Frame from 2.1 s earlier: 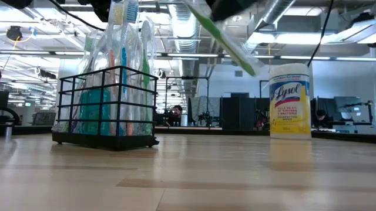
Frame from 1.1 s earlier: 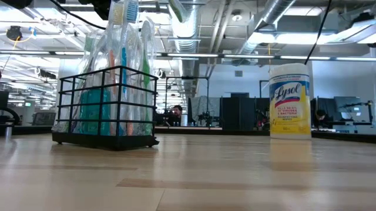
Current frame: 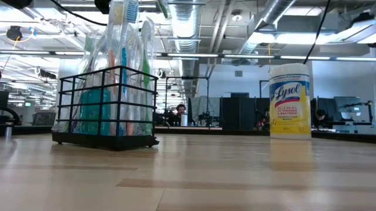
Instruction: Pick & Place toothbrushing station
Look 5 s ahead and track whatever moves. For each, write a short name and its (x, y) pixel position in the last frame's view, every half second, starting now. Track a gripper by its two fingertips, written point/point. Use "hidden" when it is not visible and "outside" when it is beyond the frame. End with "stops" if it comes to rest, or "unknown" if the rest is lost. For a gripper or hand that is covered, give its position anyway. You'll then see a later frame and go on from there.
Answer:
green toothbrush in clear wrapper: (162, 6) (159, 3) (159, 3) (159, 3) (159, 3) (159, 4) (158, 4) (157, 4) (157, 4) (156, 4) (143, 5)

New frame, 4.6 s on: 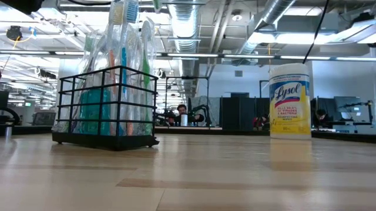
green toothbrush in clear wrapper: (156, 5) (139, 5) (117, 5) (97, 7) (81, 8) (67, 8) (70, 14) (73, 19) (76, 30) (78, 40) (80, 49)
robot's left gripper: outside outside outside outside outside outside outside outside outside (79, 3)/(79, 3) (86, 21)/(86, 20)

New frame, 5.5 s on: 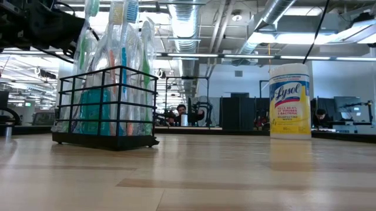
green toothbrush in clear wrapper: (82, 57) (81, 64) (81, 70) (80, 75) stops
robot's left gripper: (87, 25)/(87, 25) (88, 32)/(86, 30) (88, 41)/(86, 40) (88, 48)/(86, 47) (92, 48)/(81, 42) (95, 35)/(82, 26) (96, 10)/(83, 1) (106, 27)/(100, 21) (96, 14)/(88, 7) (88, 22)/(79, 14) (86, 18)/(77, 10)
robot's right gripper: outside outside outside outside outside outside outside outside (213, 0)/(213, 1) (248, 16)/(248, 16) (276, 39)/(276, 39)

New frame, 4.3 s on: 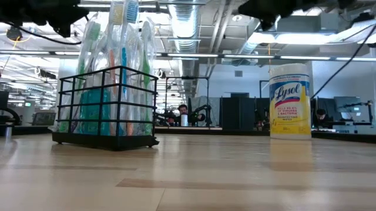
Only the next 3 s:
robot's left gripper: (89, 10)/(81, 1) (87, 19)/(78, 11) (86, 23)/(77, 16) (83, 28)/(71, 21) (81, 34)/(67, 27) (84, 37)/(70, 31) (84, 37)/(71, 31)
robot's right gripper: (237, 10)/(237, 11) (267, 28)/(267, 28) (290, 42)/(290, 42) (306, 46)/(306, 46) stops

